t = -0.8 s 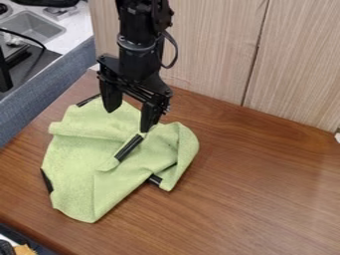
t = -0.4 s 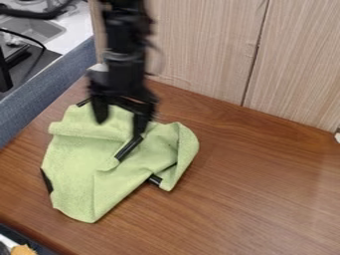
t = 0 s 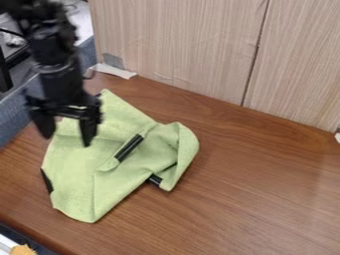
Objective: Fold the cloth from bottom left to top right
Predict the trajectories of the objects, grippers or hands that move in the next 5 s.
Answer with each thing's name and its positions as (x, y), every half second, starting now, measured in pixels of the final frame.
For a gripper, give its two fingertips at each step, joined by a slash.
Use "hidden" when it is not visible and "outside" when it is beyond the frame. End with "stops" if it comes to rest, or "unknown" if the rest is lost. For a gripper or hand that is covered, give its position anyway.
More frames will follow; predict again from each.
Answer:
light green cloth: (113, 154) (113, 154) (113, 154) (112, 156) (117, 150) (129, 144) (142, 141) (147, 141) (146, 141) (146, 143) (145, 144)
black robot gripper: (48, 138)/(87, 145) (31, 170)/(69, 176) (39, 180)/(57, 183) (45, 183)/(52, 184) (55, 155)/(61, 156) (94, 135)/(99, 136) (141, 133)/(146, 134) (152, 138)/(160, 141) (147, 134)/(161, 138) (135, 118)/(161, 128) (128, 109)/(161, 121)

